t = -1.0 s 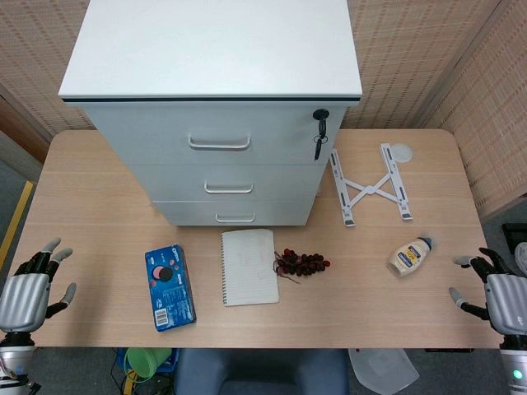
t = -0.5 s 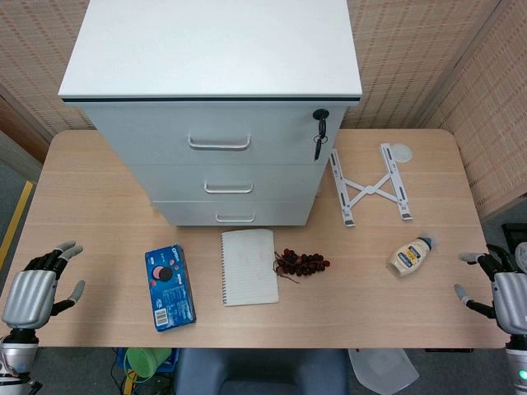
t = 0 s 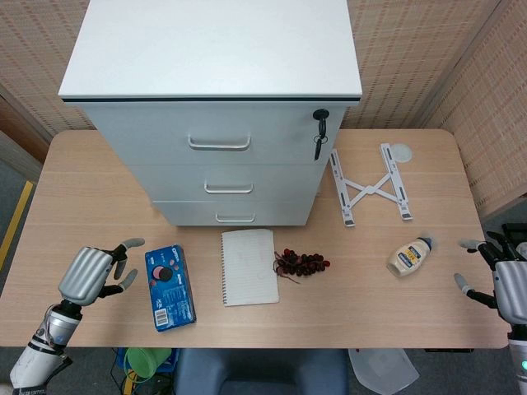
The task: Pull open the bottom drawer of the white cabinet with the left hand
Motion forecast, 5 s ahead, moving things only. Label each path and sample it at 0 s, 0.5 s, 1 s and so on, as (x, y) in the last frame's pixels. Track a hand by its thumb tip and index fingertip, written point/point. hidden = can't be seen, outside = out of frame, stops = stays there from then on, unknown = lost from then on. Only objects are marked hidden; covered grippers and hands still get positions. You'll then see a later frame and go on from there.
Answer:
white drawer with handle: (234, 213) (234, 213) (234, 213) (234, 214) (234, 218) (234, 225) (234, 229) (234, 231) (234, 234) (233, 237) (233, 239)
left robot hand: (136, 271)/(143, 241) (182, 257)/(197, 232) (214, 245)/(231, 222) (220, 242)/(236, 219) (219, 246)/(235, 226) (216, 258)/(233, 240) (213, 267)/(231, 249) (210, 272)/(228, 253) (207, 278)/(224, 259) (203, 285)/(221, 267) (198, 287)/(213, 272)
right robot hand: (456, 275)/(459, 243) (454, 275)/(457, 243) (455, 276)/(458, 244) (460, 278)/(462, 246) (460, 278)/(464, 246) (460, 279)/(463, 247) (461, 280)/(464, 248) stops

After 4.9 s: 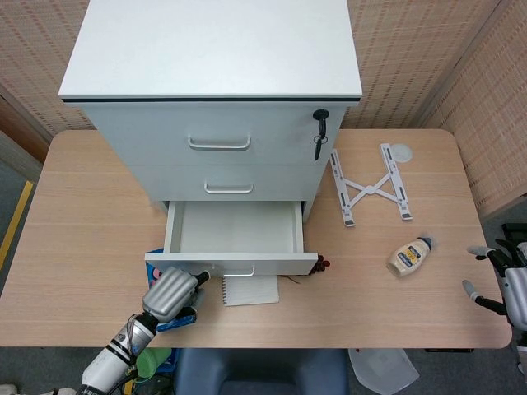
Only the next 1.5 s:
left robot hand: (203, 290)/(221, 271) (179, 275)/(184, 278) (101, 250)/(110, 257) (69, 279)/(72, 252)
right robot hand: (464, 281)/(468, 249) (464, 281)/(469, 249) (459, 279)/(461, 247) (453, 279)/(455, 248)

